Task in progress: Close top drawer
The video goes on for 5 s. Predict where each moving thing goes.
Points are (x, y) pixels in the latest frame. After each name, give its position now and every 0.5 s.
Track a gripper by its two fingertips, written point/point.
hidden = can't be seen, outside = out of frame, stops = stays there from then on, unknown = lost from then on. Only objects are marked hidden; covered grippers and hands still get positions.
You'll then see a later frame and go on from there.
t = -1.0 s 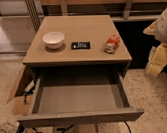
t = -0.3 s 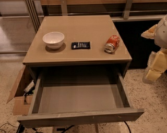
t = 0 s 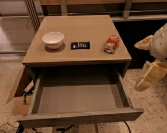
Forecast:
gray wooden drawer: (80, 90) (80, 90) (80, 90) (80, 90) (80, 90) (80, 90) (80, 90) (80, 90) (80, 90) (80, 87) (80, 79)
robot gripper with yellow fingers: (135, 46)/(136, 88) (125, 74)/(124, 94) (120, 95)/(121, 98) (117, 103)/(117, 106) (114, 111)/(114, 114) (111, 118)/(111, 121) (109, 124)/(109, 127) (107, 128)/(107, 130) (108, 129)/(108, 131) (104, 116)/(102, 126) (103, 103)/(98, 119)

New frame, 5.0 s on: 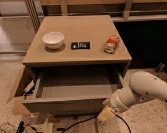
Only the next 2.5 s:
gray wooden drawer: (80, 79) (79, 76) (79, 72) (79, 70) (79, 66) (79, 64)
robot gripper with yellow fingers: (103, 103)/(98, 119) (98, 97)/(97, 102) (96, 94)/(96, 96) (97, 92)/(98, 94) (100, 85)/(97, 97) (101, 82)/(96, 97)

